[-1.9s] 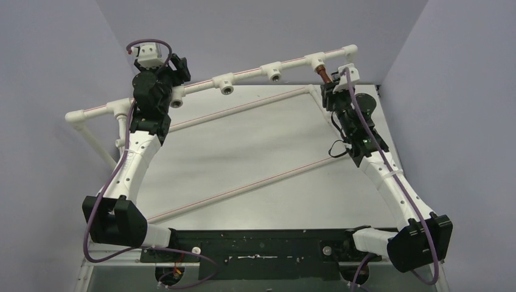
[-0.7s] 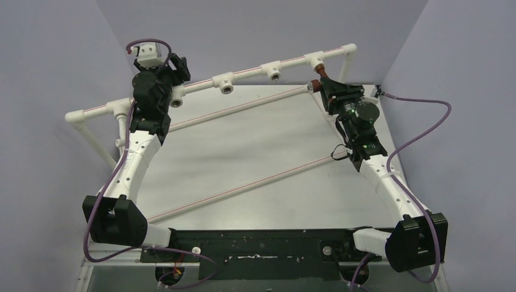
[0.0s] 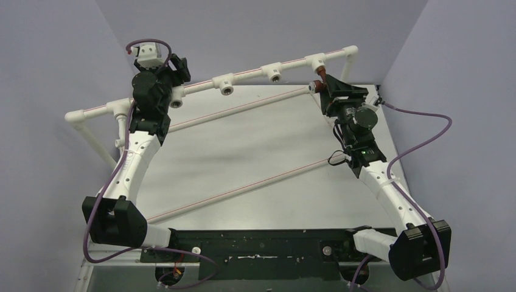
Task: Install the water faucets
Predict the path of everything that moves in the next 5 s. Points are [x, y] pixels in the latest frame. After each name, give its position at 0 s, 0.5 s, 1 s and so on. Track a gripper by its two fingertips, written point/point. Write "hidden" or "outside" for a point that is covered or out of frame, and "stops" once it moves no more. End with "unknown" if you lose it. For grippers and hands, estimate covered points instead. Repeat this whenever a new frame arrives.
robot's right gripper: [326, 76]/[321, 87] [326, 77]/[320, 91] [325, 86]/[324, 100] [331, 85]/[348, 89] [324, 98]/[351, 82] [328, 101]/[349, 83] [324, 94]/[340, 76] [325, 84]/[330, 79] [323, 84]/[331, 79] [322, 80]/[330, 81] [324, 78]/[326, 83]

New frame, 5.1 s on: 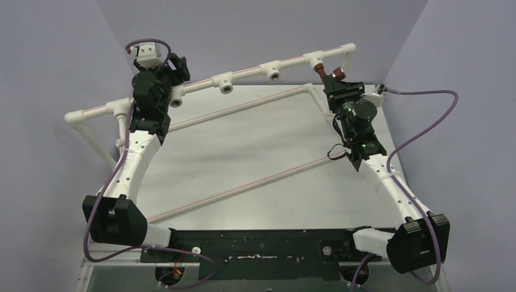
robot's right gripper: [324, 77]/[325, 83] [327, 77]/[325, 85] [328, 79]/[325, 94] [329, 85]/[333, 98] [327, 82]/[351, 81] [324, 92]/[349, 77] [321, 92]/[339, 78] [324, 82]/[332, 77] [320, 82]/[328, 79] [318, 80]/[324, 82] [320, 77]/[320, 83]

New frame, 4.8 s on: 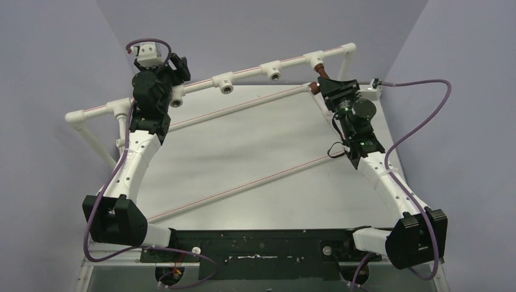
robot's right gripper: [319, 78]/[321, 83] [322, 76]/[320, 82] [327, 72]/[321, 85] [323, 76]/[317, 93] [322, 82]/[322, 98] [323, 86]/[339, 87] [328, 96]/[354, 83] [327, 97]/[348, 79] [320, 92]/[337, 74] [321, 79]/[326, 74] [321, 77]/[329, 74]

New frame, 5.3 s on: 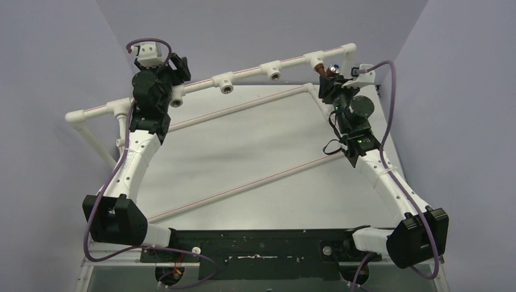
robot's right gripper: [323, 75]/[330, 76] [326, 76]/[329, 81] [327, 77]/[326, 83] [323, 76]/[320, 89] [326, 81]/[324, 97] [329, 91]/[337, 100] [330, 95]/[354, 90] [321, 100]/[342, 83] [324, 91]/[339, 74] [328, 81]/[334, 75] [326, 82]/[333, 78]

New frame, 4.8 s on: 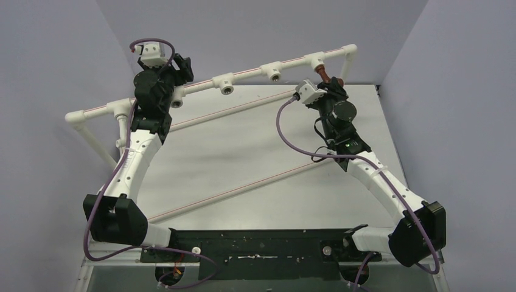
robot's right gripper: [327, 82]/[332, 77] [325, 82]/[333, 80] [325, 78]/[334, 80] [321, 79]/[335, 81] [321, 78]/[346, 70] [314, 85]/[335, 74] [316, 83]/[332, 76] [320, 80]/[329, 76] [321, 79]/[329, 76] [321, 76]/[330, 76] [315, 79]/[332, 77]

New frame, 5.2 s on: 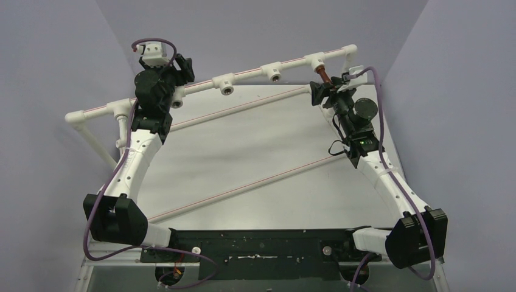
robot's left gripper: [170, 61]/[190, 59] [170, 61]/[190, 59] [170, 60]/[190, 59] [170, 60]/[190, 59] [170, 61]/[190, 59] [171, 60]/[191, 58] [170, 60]/[190, 57] [175, 59]/[195, 56] [161, 52]/[184, 54] [180, 102]/[198, 113] [191, 121]/[208, 136]
robot's right gripper: [313, 81]/[332, 77] [319, 84]/[333, 79] [321, 82]/[332, 79] [320, 81]/[332, 79] [315, 80]/[337, 77] [332, 70]/[361, 70] [346, 98]/[377, 101] [342, 123]/[370, 128] [335, 136]/[362, 141] [332, 151]/[358, 153] [331, 154]/[356, 155]

